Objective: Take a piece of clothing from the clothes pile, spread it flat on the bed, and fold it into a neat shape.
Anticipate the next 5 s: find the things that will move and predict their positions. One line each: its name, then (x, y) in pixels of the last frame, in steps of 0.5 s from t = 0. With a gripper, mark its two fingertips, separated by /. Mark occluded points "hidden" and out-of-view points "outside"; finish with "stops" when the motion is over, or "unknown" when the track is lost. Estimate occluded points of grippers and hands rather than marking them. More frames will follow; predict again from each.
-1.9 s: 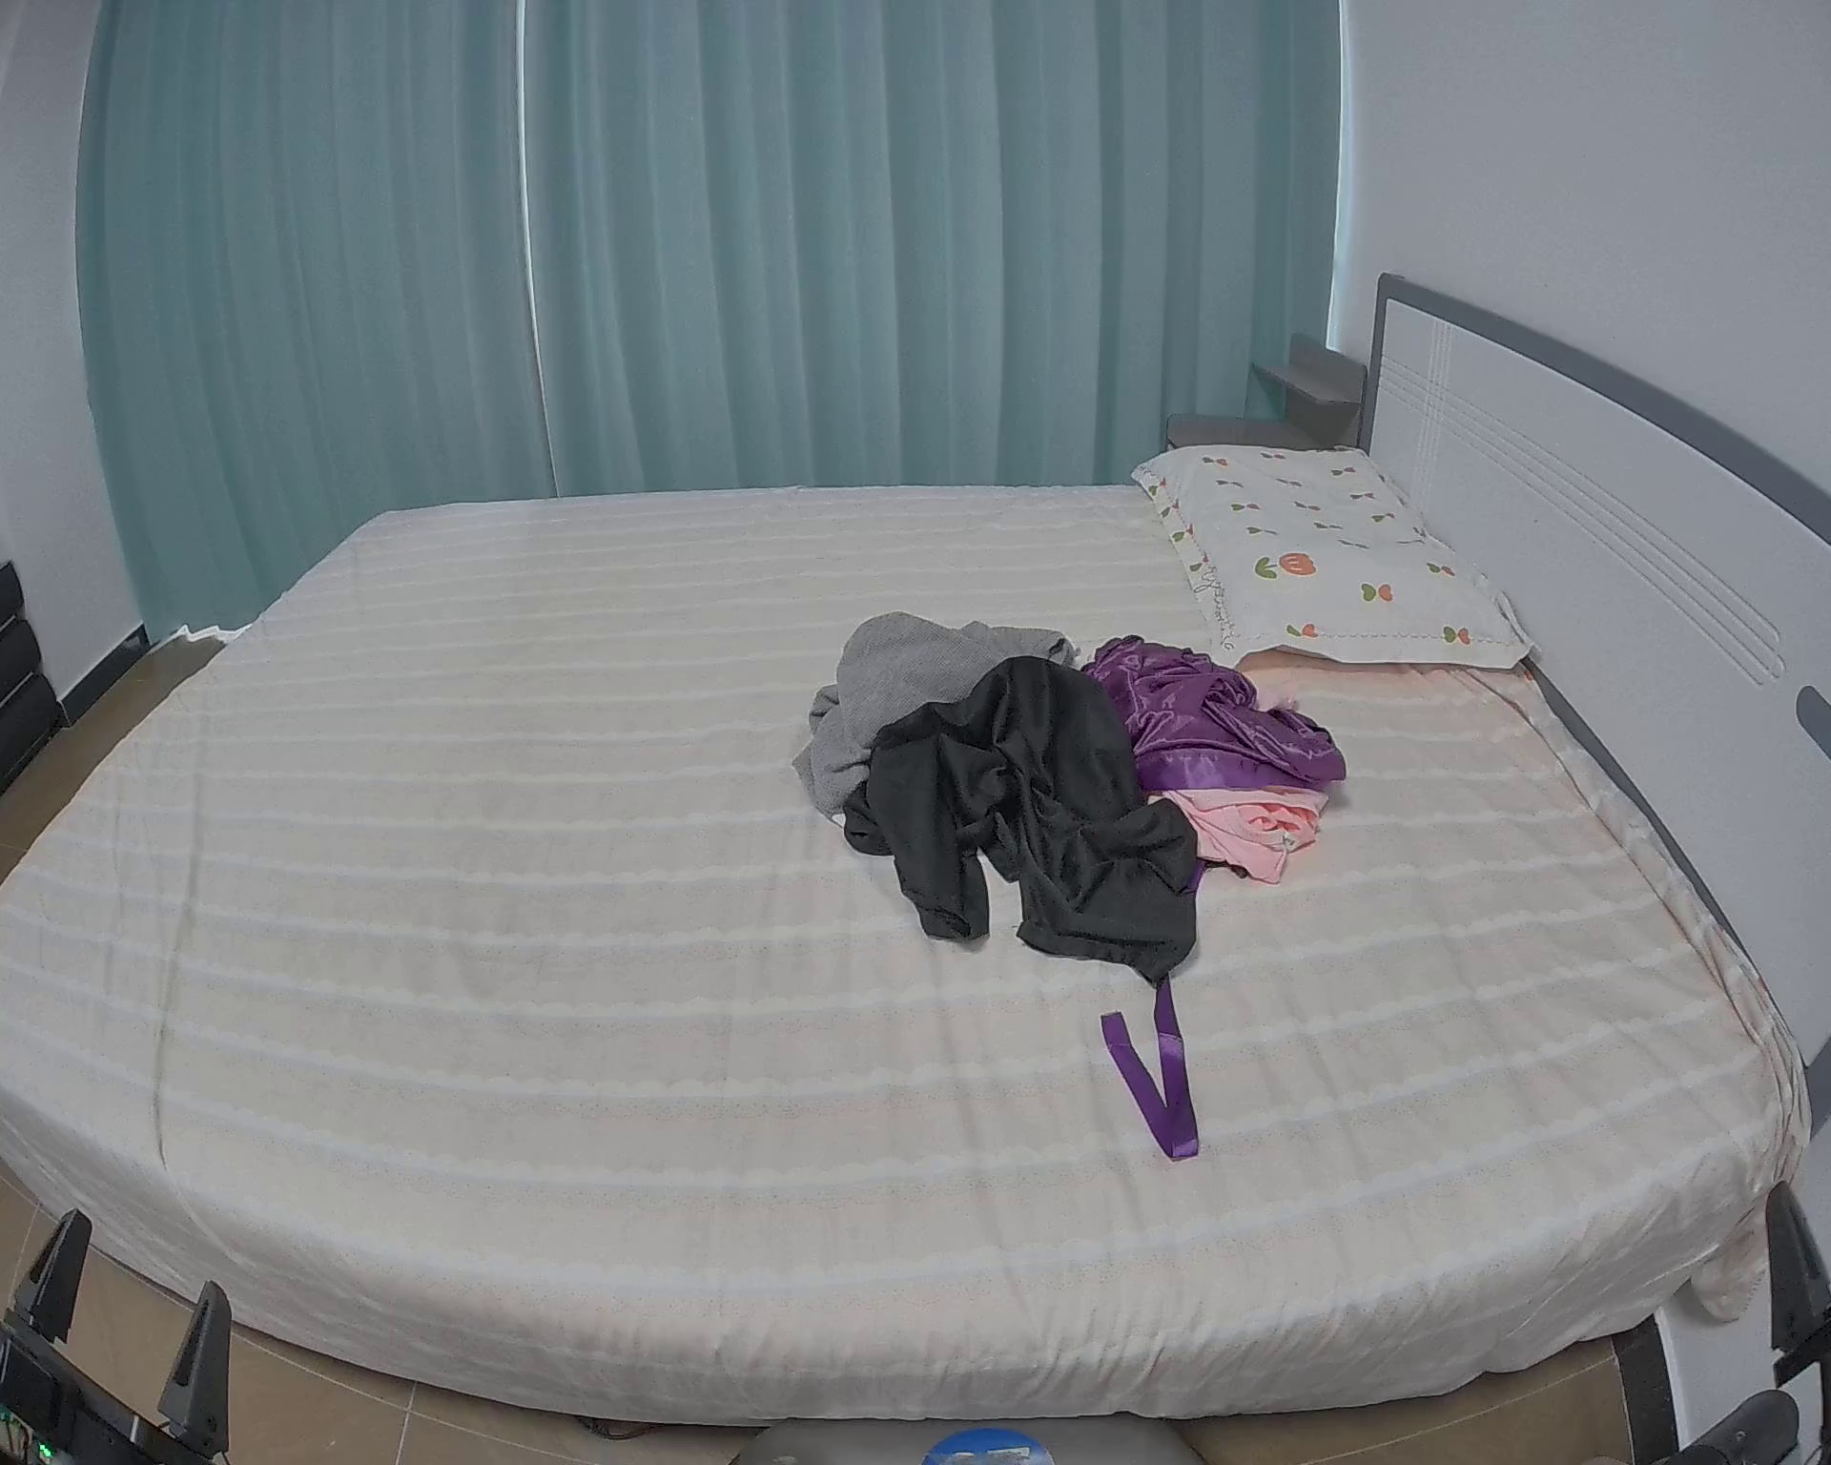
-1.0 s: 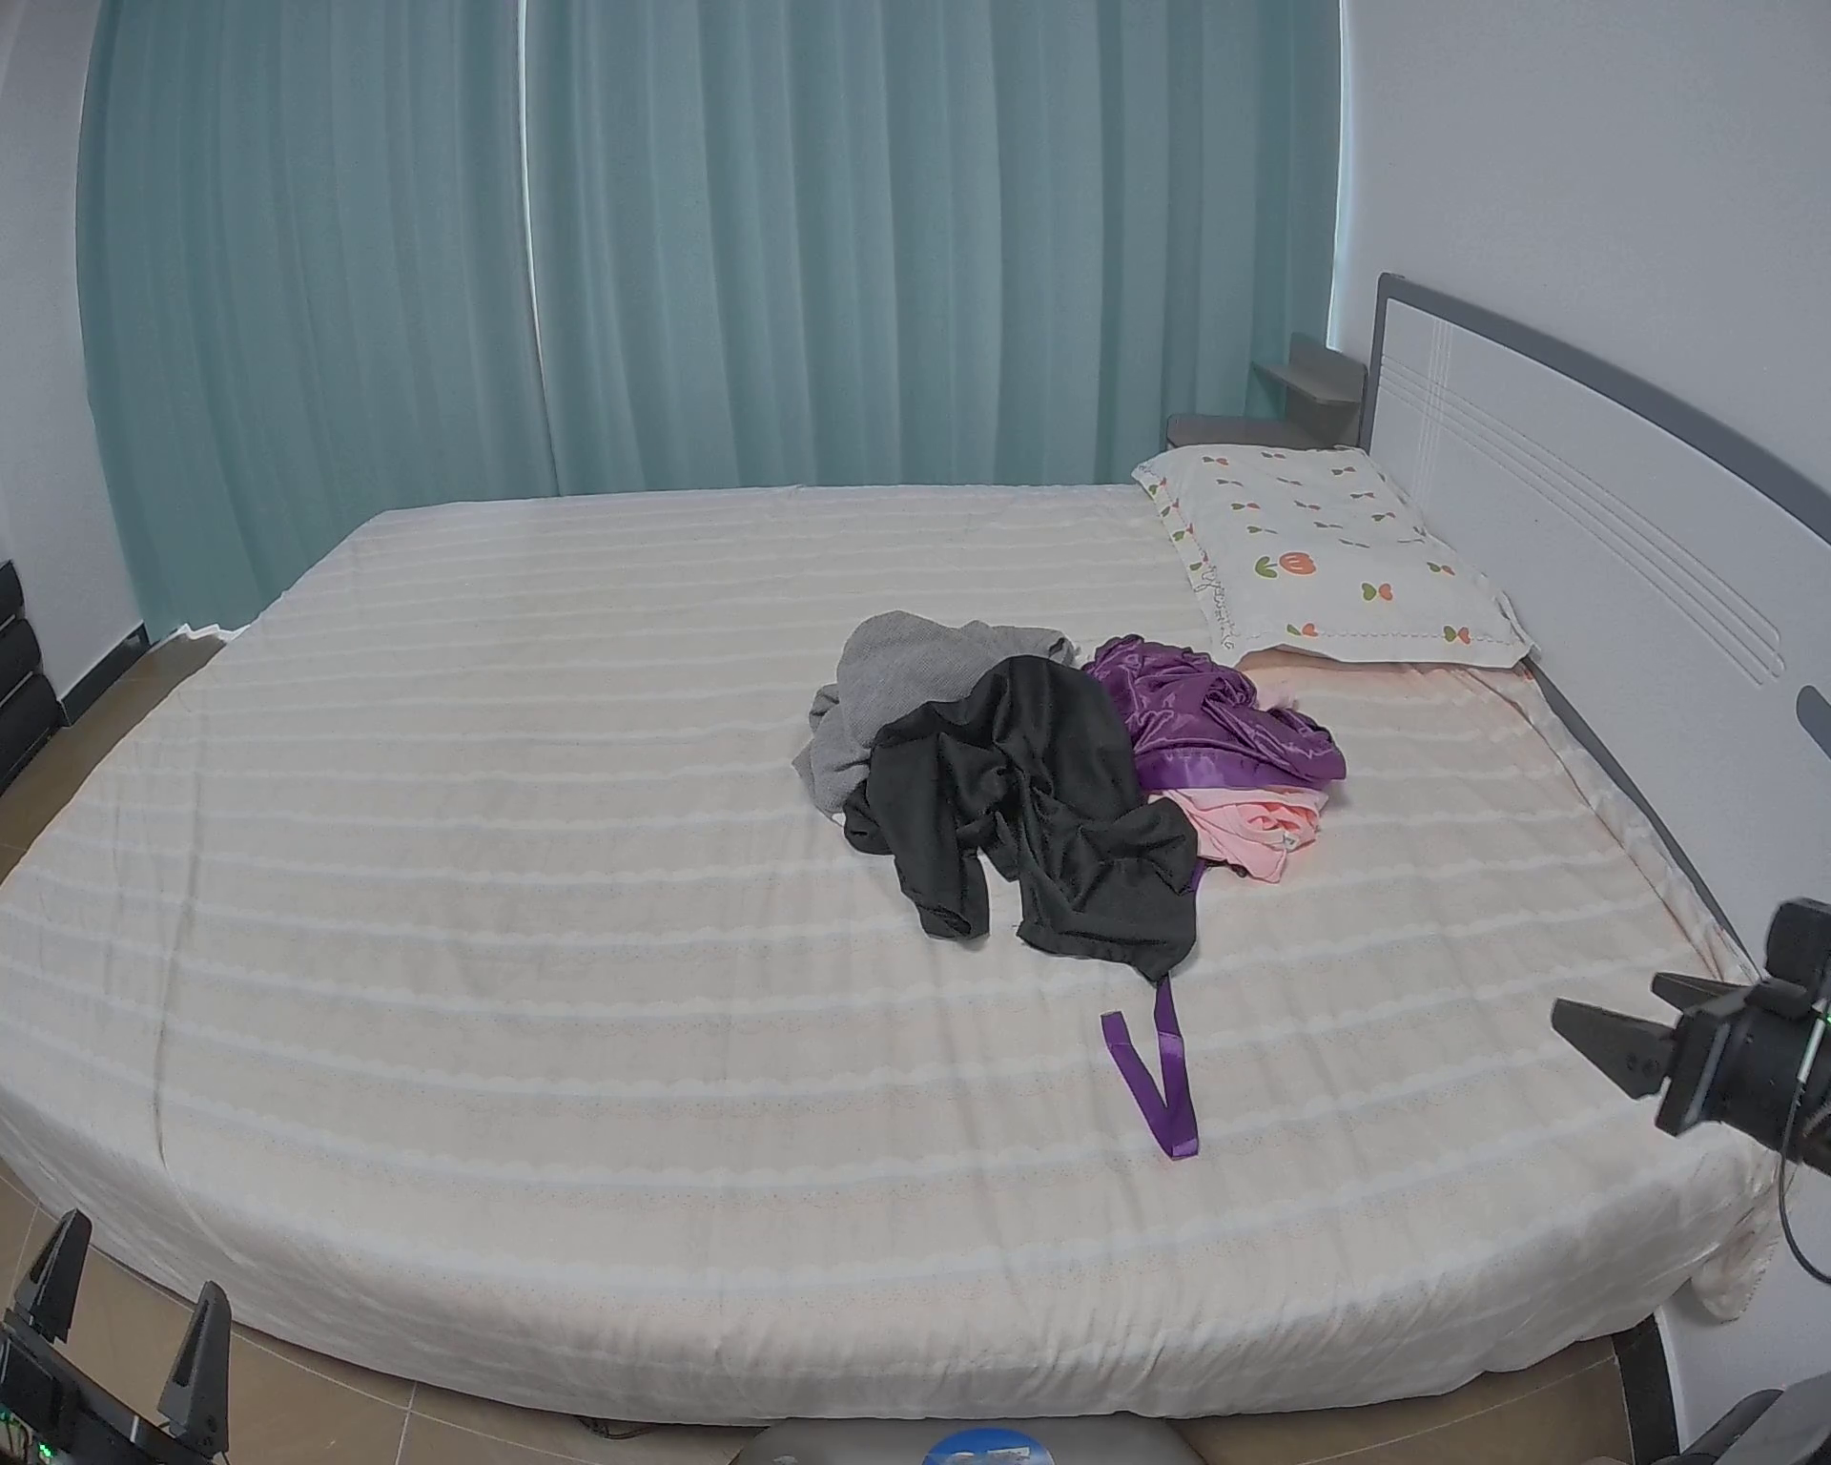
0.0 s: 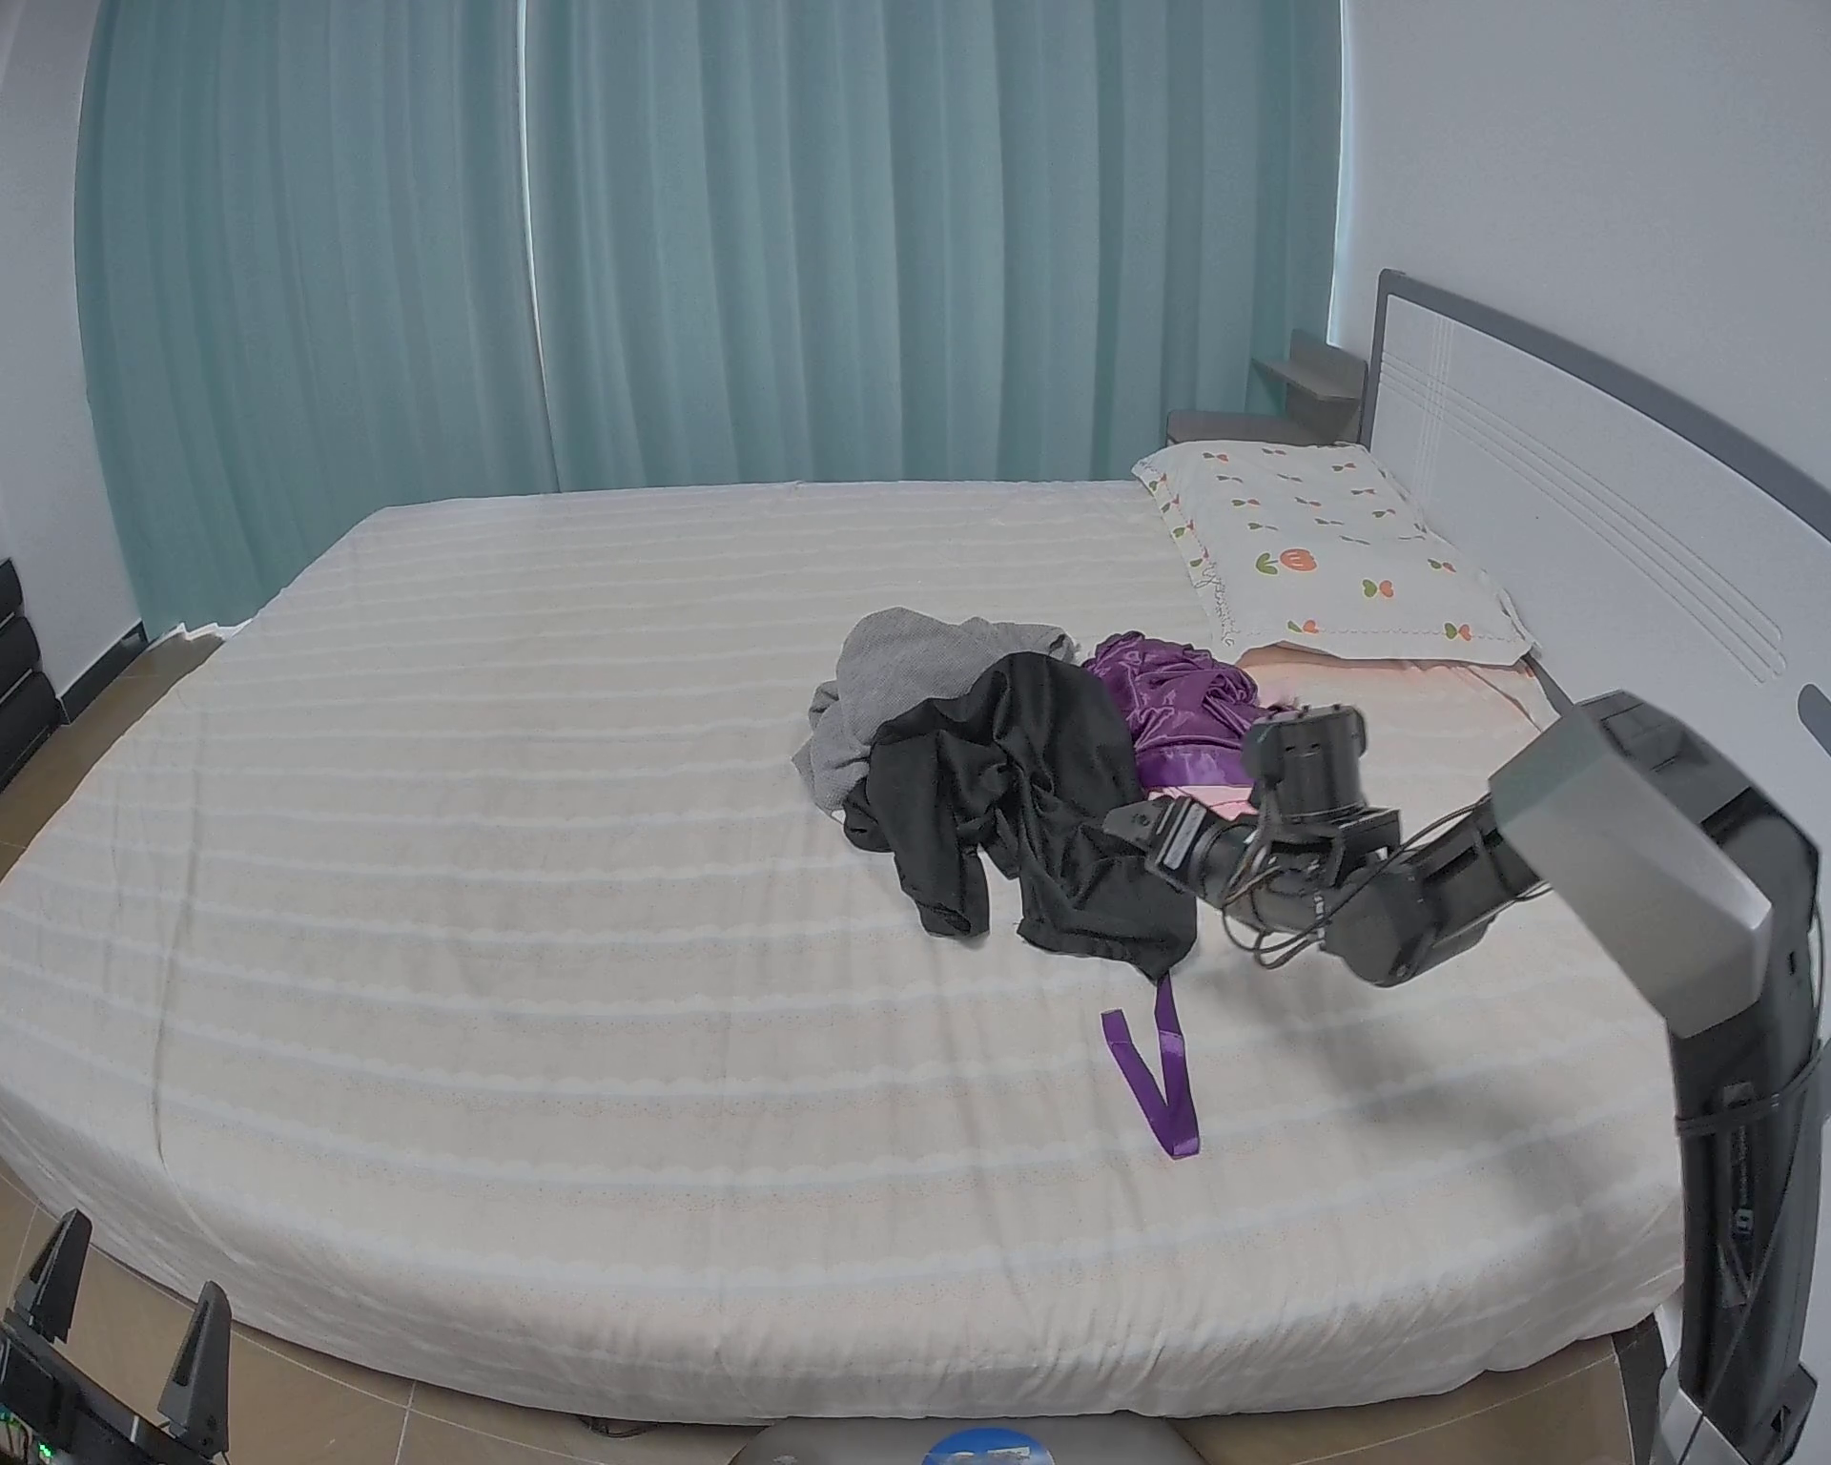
black T-shirt: (1030, 810) (1030, 810) (1030, 810) (1030, 810) (1030, 820) (1035, 839) (1085, 852) (1150, 873) (1175, 890) stops
robot's left gripper: (88, 1219)/(217, 1289) (88, 1219)/(217, 1289) (88, 1219)/(217, 1289) (88, 1219)/(217, 1289) (88, 1219)/(217, 1289) (88, 1219)/(217, 1289) (88, 1219)/(217, 1289) (89, 1219)/(217, 1290) (44, 1180)/(160, 1244) (63, 1014)/(166, 1059) (325, 1040)/(463, 1081)
robot's right gripper: (1116, 826)/(1210, 885) (1043, 906)/(1136, 961) (1056, 911)/(1147, 965) (1100, 947)/(1108, 952) (1104, 934)/(1110, 940) (1140, 943)/(1147, 949) (1220, 856)/(1227, 862) (1294, 748)/(1300, 754) (1314, 742)/(1320, 748) (1309, 765)/(1315, 770) (1319, 765)/(1325, 771)

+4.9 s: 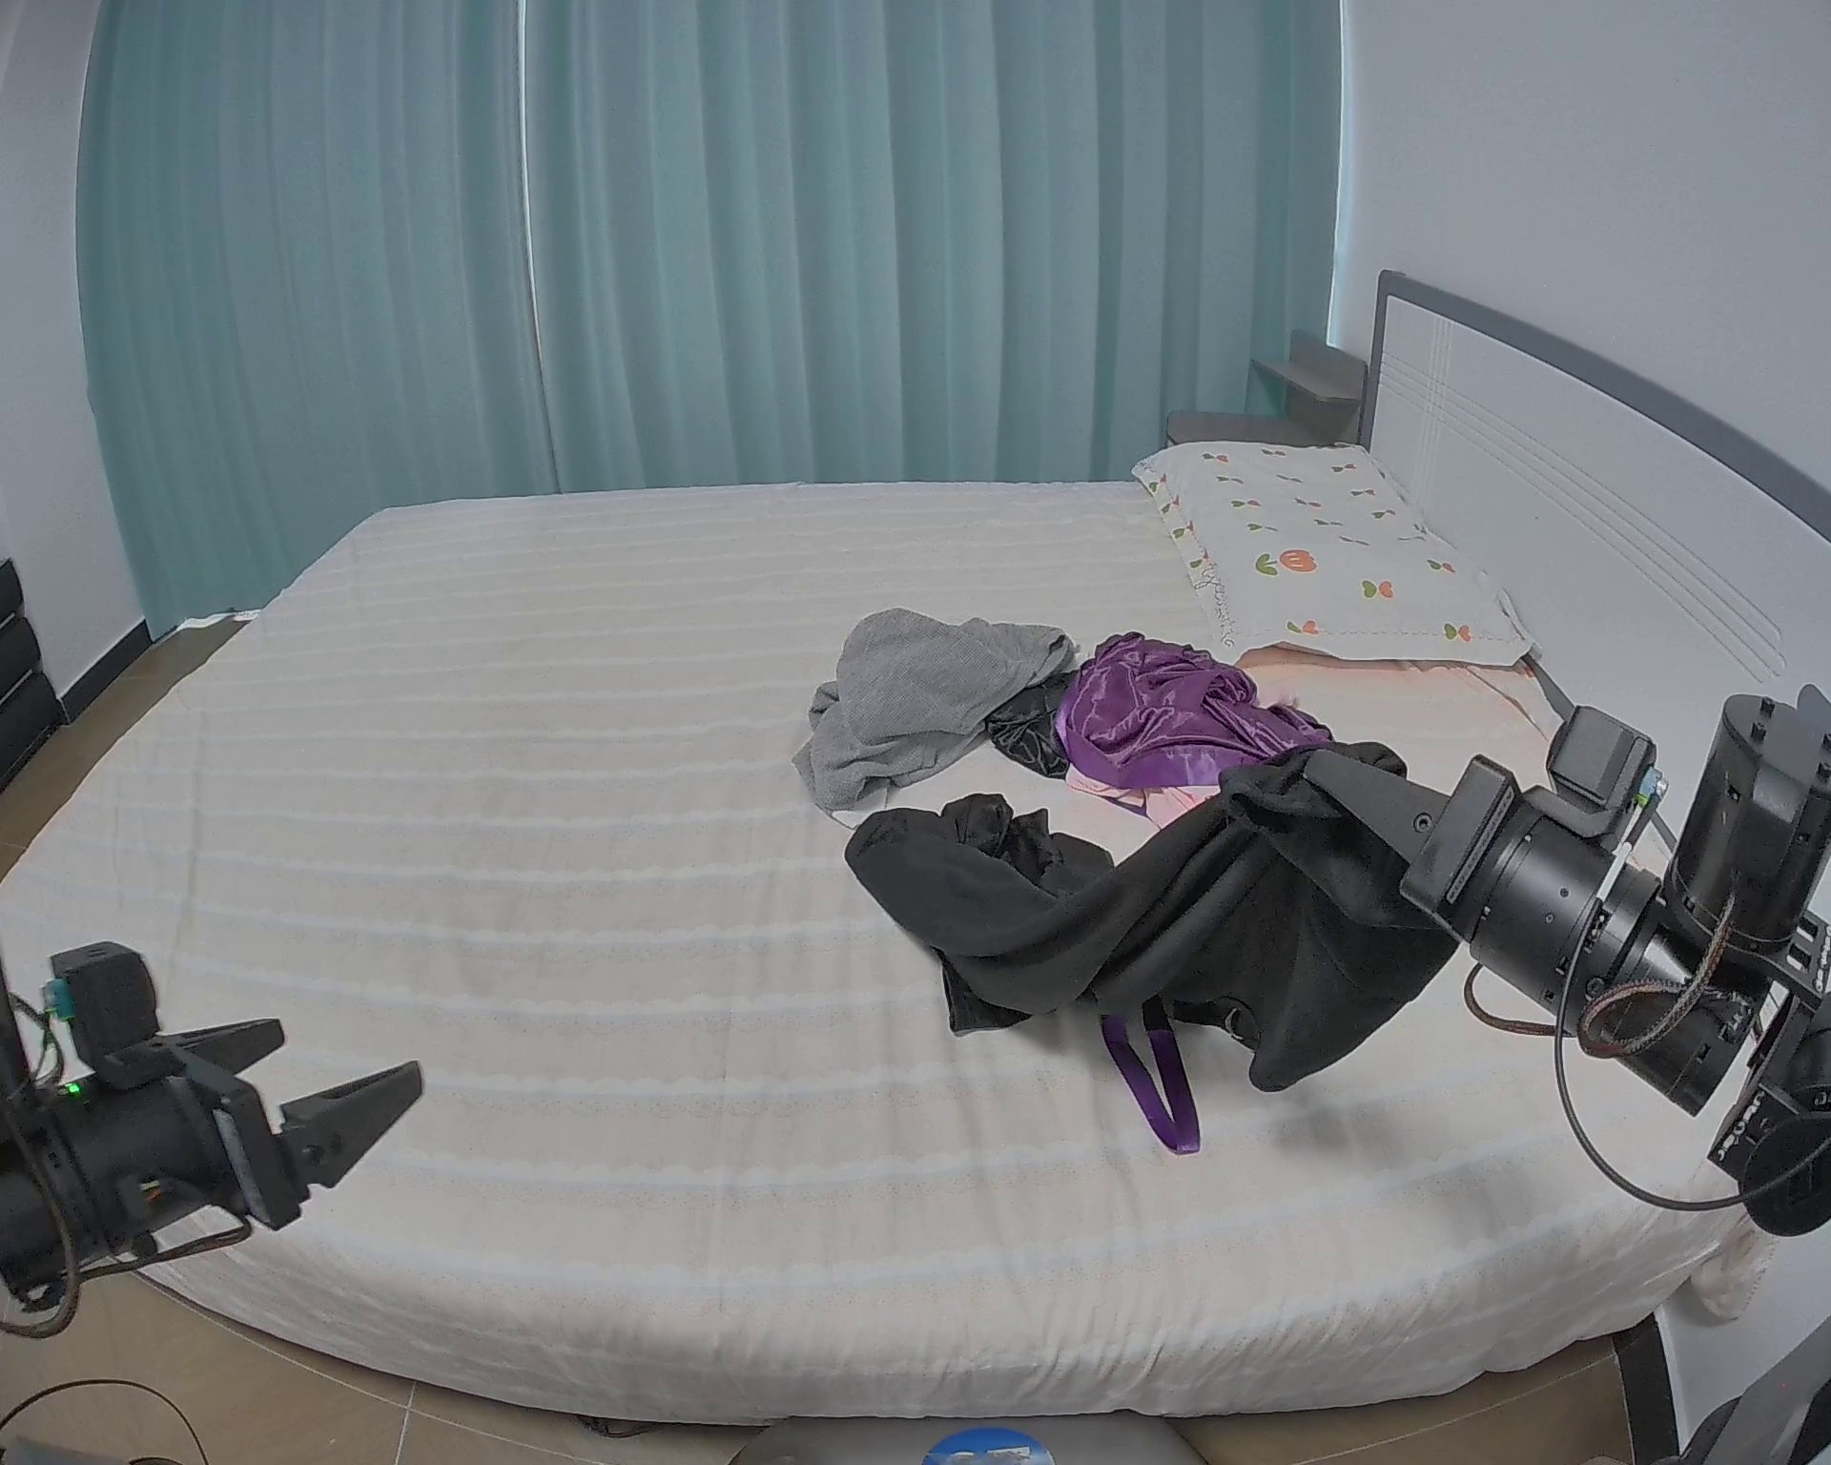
black T-shirt: (1179, 907) (1182, 880) (1183, 855) (1159, 853) (1171, 837) (1200, 834) (1224, 843) (1207, 858) (1133, 787) (1051, 908) (970, 1030)
robot's left gripper: (276, 1033)/(410, 1077) (555, 1042)/(704, 1068) (790, 1059)/(947, 1099) (856, 1041)/(1006, 1075) (895, 1030)/(1036, 1048) (894, 1024)/(1031, 1013) (832, 977)/(945, 957) (830, 930)/(839, 928) (710, 693)/(720, 689) (625, 717)/(635, 711) (642, 929)/(651, 923)
robot's right gripper: (1319, 769)/(1325, 774) (1305, 700)/(1311, 706) (1236, 631)/(1244, 637) (1195, 610)/(1203, 616) (1189, 566)/(1196, 574) (1268, 502)/(1273, 512) (1303, 506)/(1307, 515) (1348, 552)/(1354, 560) (1369, 440)/(1375, 447) (1346, 581)/(1351, 588) (1282, 862)/(1288, 868)

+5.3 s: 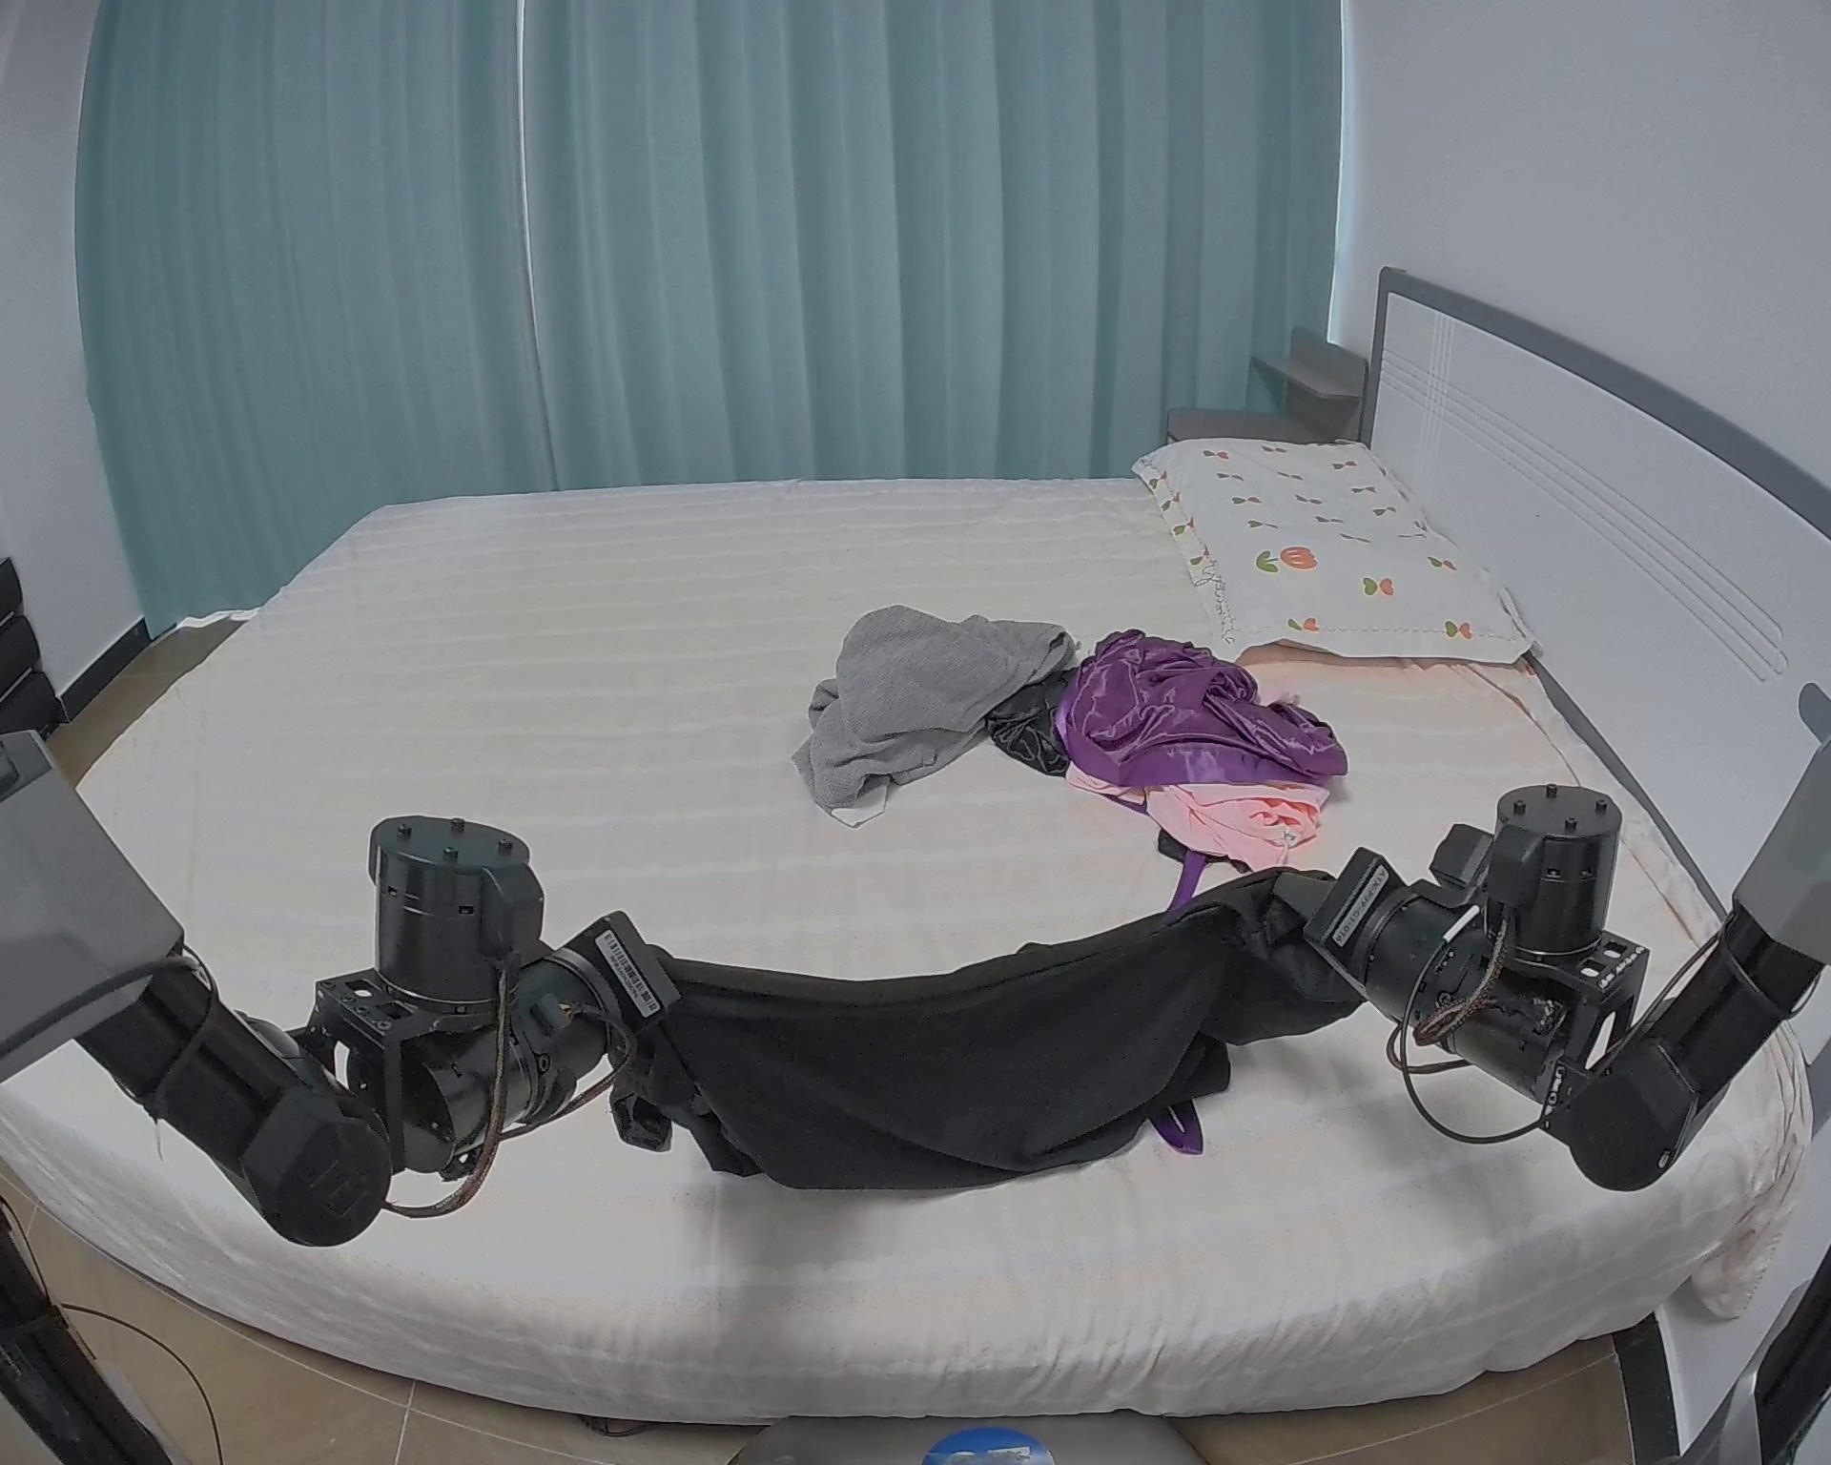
black T-shirt: (970, 1053) (973, 1039) (970, 1024) (991, 1010) (1012, 996) (1033, 981) (1047, 985) (1061, 989) (1070, 1000) (1071, 1003) (1063, 952)
robot's left gripper: (646, 970)/(655, 965) (650, 981)/(658, 975) (653, 959)/(661, 953) (656, 943)/(663, 936) (654, 924)/(662, 917) (642, 913)/(649, 906) (637, 916)/(644, 908) (635, 916)/(643, 909) (633, 916)/(641, 909) (637, 944)/(645, 937) (618, 967)/(626, 961)
robot's right gripper: (1282, 889)/(1288, 895) (1276, 892)/(1282, 898) (1273, 892)/(1279, 898) (1272, 893)/(1278, 898) (1278, 877)/(1283, 883) (1296, 858)/(1302, 865) (1302, 850)/(1307, 856) (1302, 848)/(1308, 854) (1304, 827)/(1309, 834) (1311, 869)/(1316, 875) (1378, 893)/(1382, 900)

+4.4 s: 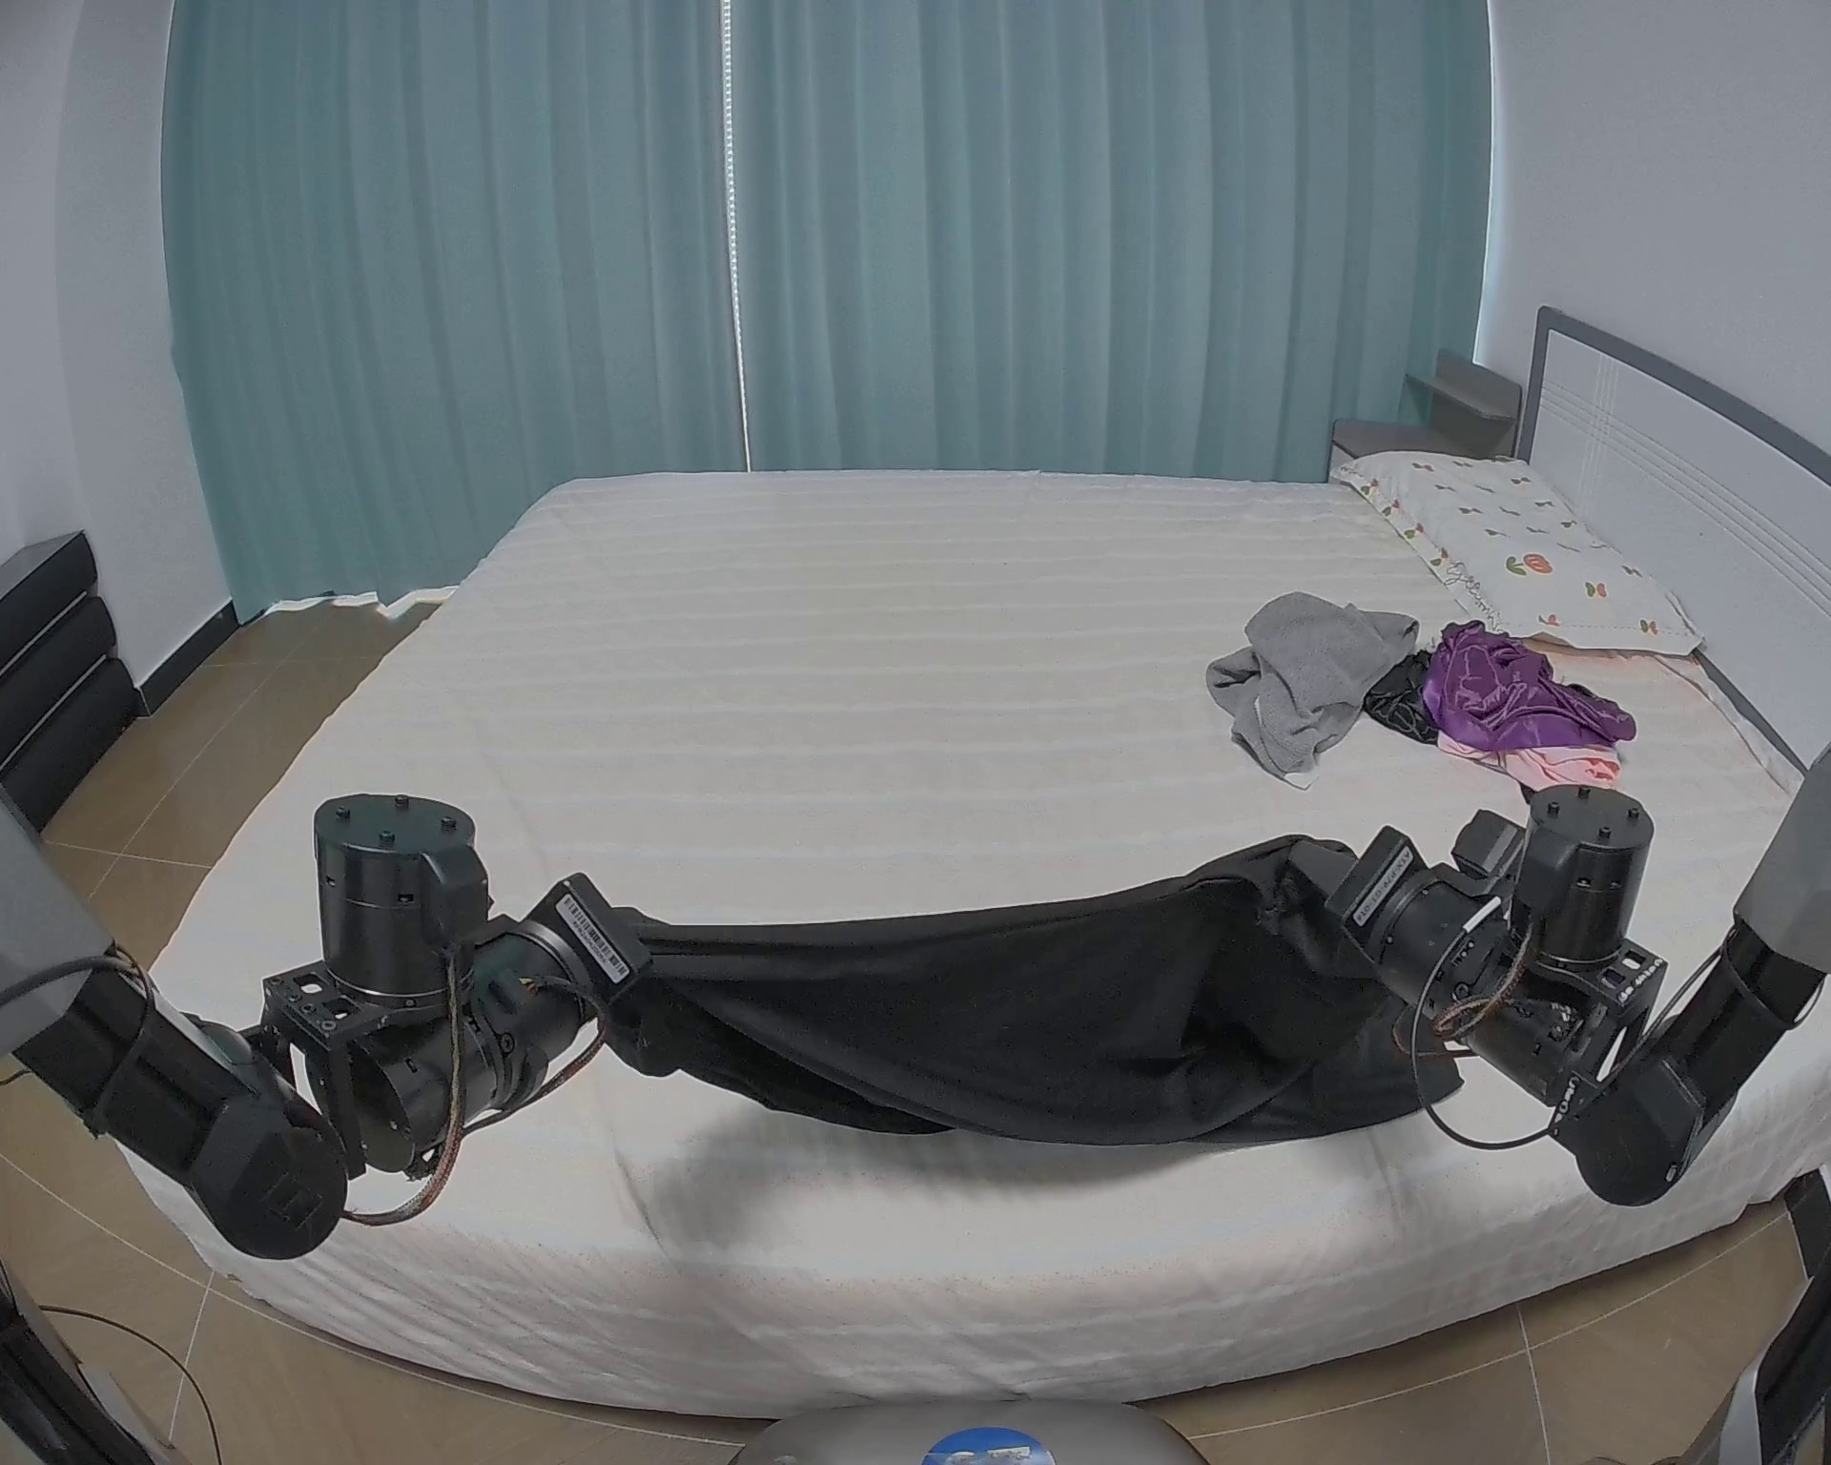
black T-shirt: (1073, 1013) (1064, 962) (1056, 912) (1047, 861) (1047, 833) (1027, 944) (1014, 1035) (1009, 1090) stops
robot's left gripper: (632, 936)/(639, 929) (631, 966)/(639, 959) (557, 946)/(565, 939) (534, 740)/(542, 731) (609, 665)/(618, 656) (656, 734)/(664, 727) (699, 841)/(707, 835) (652, 940)/(743, 868) (632, 964)/(721, 890) (600, 968)/(678, 878) (570, 1033)/(649, 940)
robot's right gripper: (1302, 856)/(1307, 862) (1360, 898)/(1364, 904) (1487, 834)/(1489, 841) (1611, 495)/(1613, 505) (1488, 448)/(1493, 457) (1363, 562)/(1369, 569) (1258, 688)/(1264, 694) (1206, 754)/(1283, 823) (1225, 808)/(1297, 879) (1218, 876)/(1290, 954) (1240, 936)/(1309, 1017)

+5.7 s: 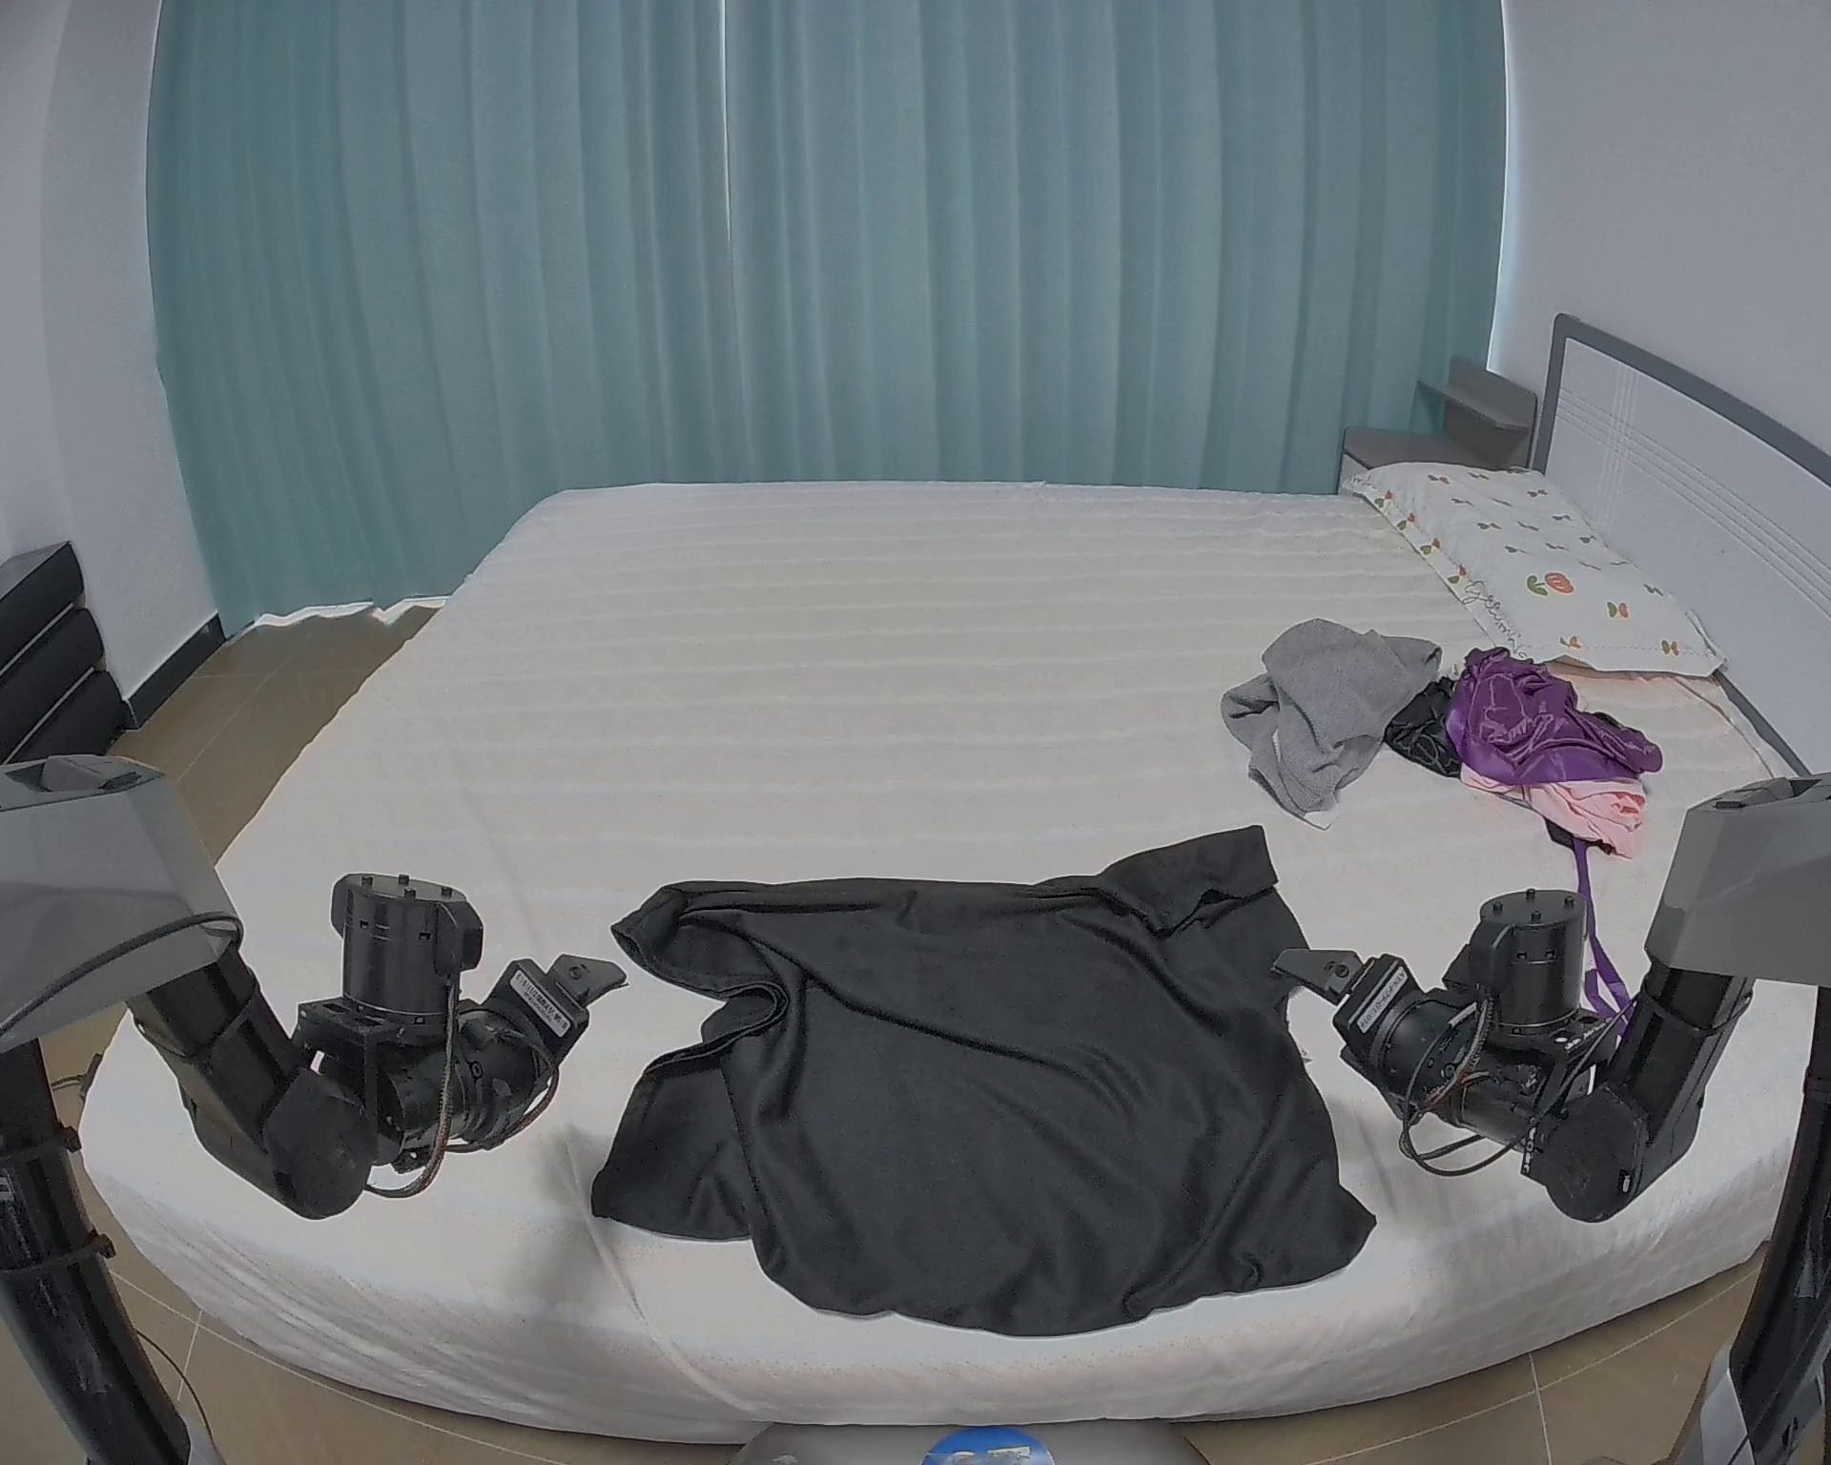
black T-shirt: (998, 1084) (988, 1066) (978, 1047) (923, 1055) (913, 1067) (913, 1067) (913, 1067) (907, 1068) stops
robot's left gripper: (541, 1082)/(617, 980) (543, 1077)/(618, 975) (546, 1076)/(622, 974) (541, 1081)/(620, 981) (531, 1113)/(615, 1023) (511, 1163)/(606, 1089) (505, 1180)/(601, 1115) (507, 1155)/(513, 1152) (429, 1145)/(435, 1142) (418, 1158)/(424, 1156) (421, 1160)/(427, 1158)
robot's right gripper: (1284, 964)/(1347, 1052) (1282, 968)/(1345, 1054) (1276, 971)/(1340, 1056) (1275, 976)/(1339, 1061) (1273, 984)/(1338, 1068) (1274, 989)/(1339, 1072) (1274, 990)/(1339, 1074) (1275, 994)/(1341, 1077) (1275, 1040)/(1351, 1108) (1200, 1043)/(1279, 1103) (1181, 1077)/(1238, 1101)

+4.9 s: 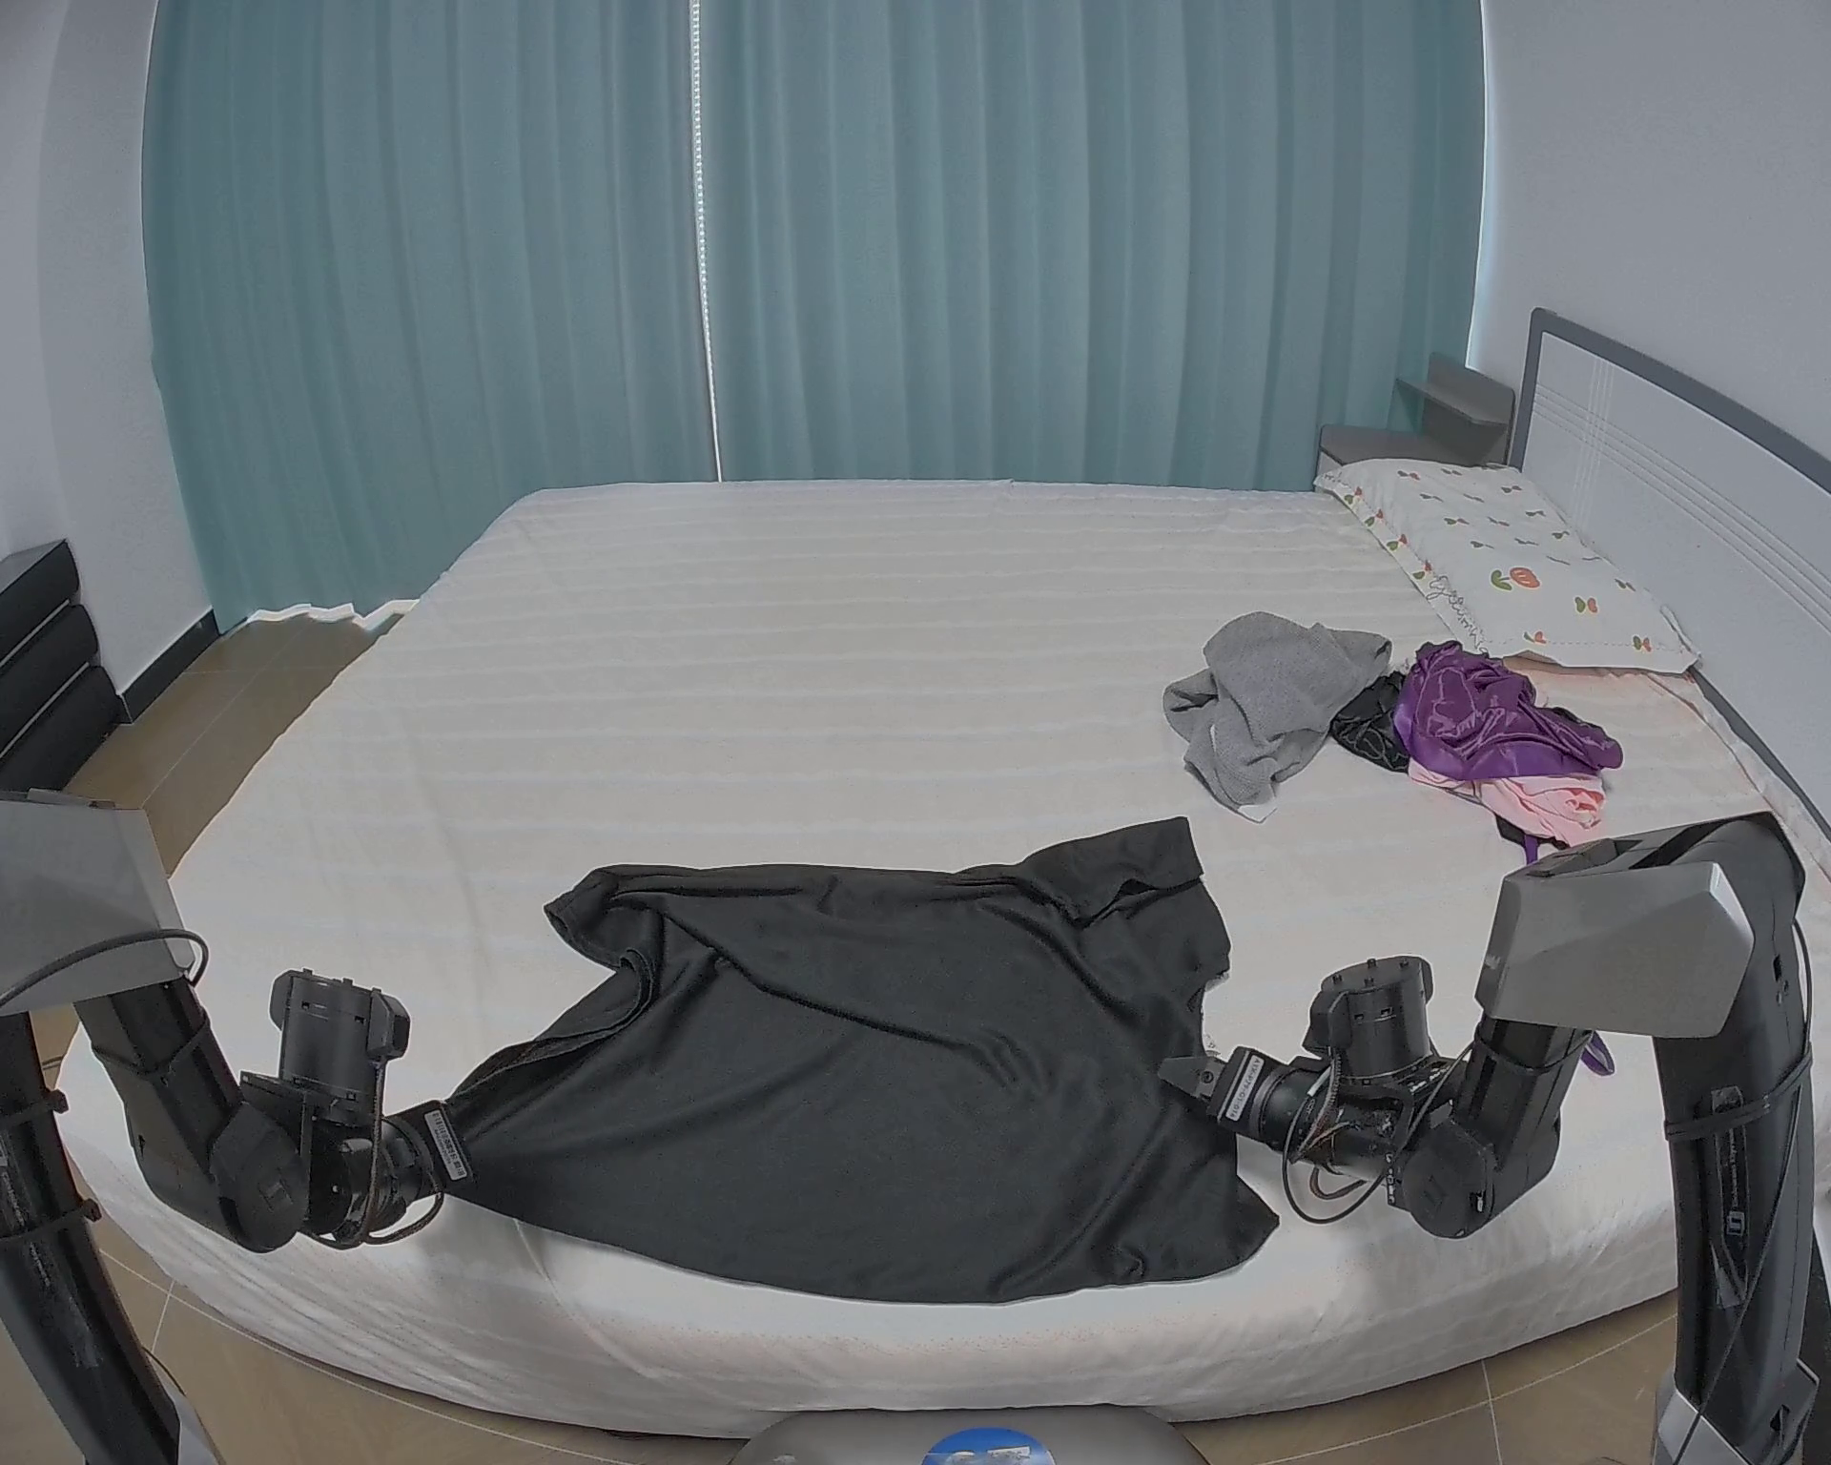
black T-shirt: (898, 1070) (896, 1062) (891, 1023) (881, 1008) (875, 1010) (875, 1010) (875, 1010) (875, 1010) (881, 1020) (895, 1047) (904, 1082)
robot's left gripper: (420, 1160)/(427, 1158) (423, 1163)/(430, 1161) (426, 1164)/(433, 1162) (429, 1167)/(435, 1165) (430, 1173)/(436, 1171) (432, 1175)/(439, 1173) (433, 1176)/(439, 1174) (433, 1176)/(439, 1174) (433, 1179)/(439, 1177) (424, 1192)/(431, 1191) (424, 1230)/(431, 1230)
robot's right gripper: (1168, 1068)/(1252, 1107) (1198, 1037)/(1203, 1039) (1185, 910)/(1190, 913) (1171, 857)/(1182, 863) (1168, 898)/(1258, 946) (1216, 1032)/(1305, 1077) (1169, 1094)/(1265, 1128) (1135, 1083)/(1233, 1116) (1199, 1106)/(1205, 1107) (1289, 1151)/(1295, 1153) (1339, 1259)/(1345, 1260)

